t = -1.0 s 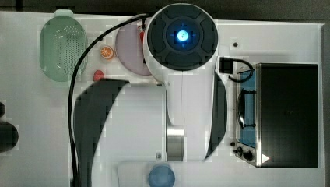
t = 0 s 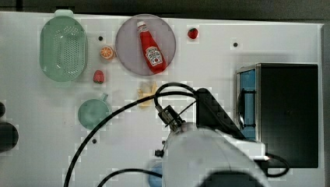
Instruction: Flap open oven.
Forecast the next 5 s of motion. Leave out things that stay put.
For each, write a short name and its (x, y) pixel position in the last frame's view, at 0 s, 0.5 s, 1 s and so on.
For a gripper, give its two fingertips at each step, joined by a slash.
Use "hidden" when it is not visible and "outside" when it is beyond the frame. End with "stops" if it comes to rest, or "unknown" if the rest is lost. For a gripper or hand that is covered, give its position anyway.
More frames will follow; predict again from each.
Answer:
blue oven door with black handle: (247, 106) (247, 106) (247, 106) (247, 106) (247, 106) (247, 106) (247, 106) (242, 107) (236, 107) (229, 107) (221, 107)
gripper: (190, 140)/(176, 122) (190, 136)/(183, 127) (218, 133)/(209, 126) (265, 122)/(255, 118) (267, 116)/(257, 115) (263, 115)/(254, 114) (259, 112)/(251, 111) (255, 111)/(247, 111) (237, 107)/(229, 108) (216, 105)/(208, 106) (199, 114)/(193, 114)

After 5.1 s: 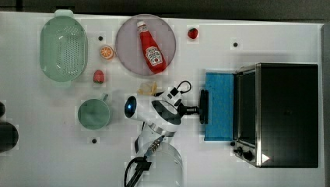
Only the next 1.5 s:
gripper: (198, 112)/(193, 112) (189, 108)/(183, 105) (182, 97)/(176, 91) (186, 106)/(180, 98)

